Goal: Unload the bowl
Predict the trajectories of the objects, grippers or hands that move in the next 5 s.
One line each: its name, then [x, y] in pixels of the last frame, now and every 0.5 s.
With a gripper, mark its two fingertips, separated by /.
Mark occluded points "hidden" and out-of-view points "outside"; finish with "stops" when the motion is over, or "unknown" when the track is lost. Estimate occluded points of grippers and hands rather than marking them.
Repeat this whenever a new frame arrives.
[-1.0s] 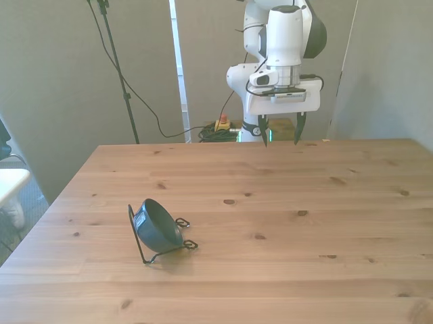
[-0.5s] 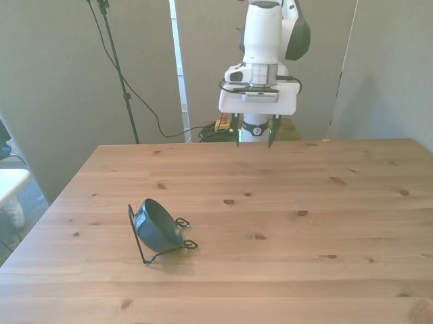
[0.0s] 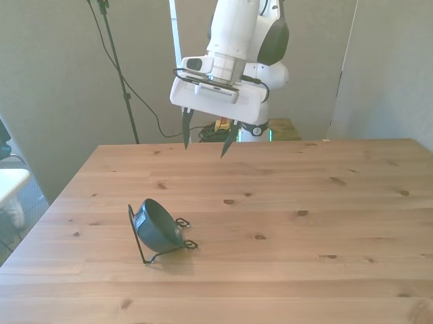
dark blue bowl: [158, 226] [158, 226] [158, 226] [158, 226] [158, 226] [158, 226] [160, 226] [161, 225] [163, 227] [162, 233] [179, 247]
gripper: [186, 148]/[218, 156] [145, 158]/[179, 174] [125, 180]/[159, 200] [135, 207]/[171, 227] [138, 205]/[174, 226] [139, 208]/[174, 228] [142, 212]/[167, 227] [147, 209]/[159, 217] [151, 208]/[151, 208] [153, 210]/[153, 210] [170, 221]/[170, 221]

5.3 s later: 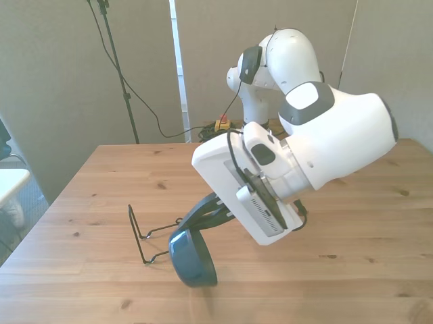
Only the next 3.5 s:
dark blue bowl: [193, 256] [267, 231] [321, 209] [294, 201] [293, 194] [285, 201] [272, 210] [265, 216]
gripper: [183, 226]/[183, 226] [256, 225]/[256, 225] [290, 176]/[290, 176] [259, 186]/[259, 186] [271, 189]/[271, 189] [249, 201]/[249, 201] [240, 215]/[240, 215] [232, 215]/[242, 212]

